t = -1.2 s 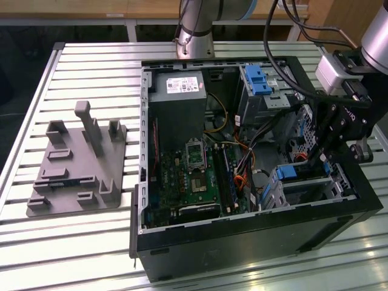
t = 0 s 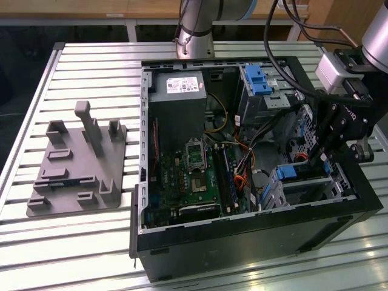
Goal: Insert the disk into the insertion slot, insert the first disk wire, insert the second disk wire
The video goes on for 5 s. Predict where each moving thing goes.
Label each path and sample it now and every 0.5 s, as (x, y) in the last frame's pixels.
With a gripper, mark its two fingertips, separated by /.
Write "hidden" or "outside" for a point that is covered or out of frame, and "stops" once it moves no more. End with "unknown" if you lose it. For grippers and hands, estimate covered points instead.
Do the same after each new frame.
gripper: (321, 144)/(324, 147) (322, 144)/(324, 147) (322, 144)/(324, 147) (322, 145)/(324, 147) (322, 145)/(324, 148) (321, 146)/(323, 149) (320, 146)/(324, 150) (320, 139)/(329, 150) (325, 131)/(334, 141) (329, 124)/(338, 135) (329, 124)/(338, 135)

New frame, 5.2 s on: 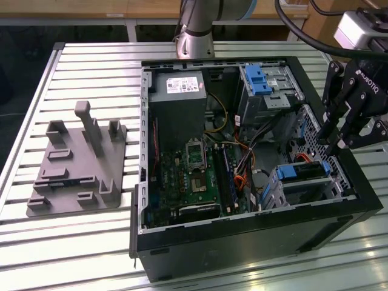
gripper: (329, 124)/(338, 135) (329, 124)/(338, 135) (329, 124)/(338, 135) (328, 123)/(337, 134) (326, 122)/(336, 132) (325, 123)/(335, 133) (326, 122)/(335, 131) (320, 118)/(330, 127) (316, 115)/(325, 123) (316, 120)/(326, 127) (309, 120)/(319, 127)

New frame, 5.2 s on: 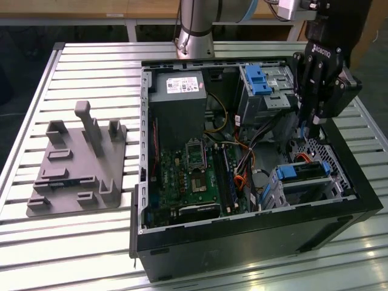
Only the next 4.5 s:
gripper: (306, 119)/(316, 126) (304, 121)/(314, 127) (303, 123)/(313, 130) (303, 125)/(314, 131) (302, 126)/(313, 132) (300, 127)/(310, 133) (300, 128)/(311, 133) (299, 127)/(309, 132) (299, 128)/(309, 133) (299, 130)/(309, 135)

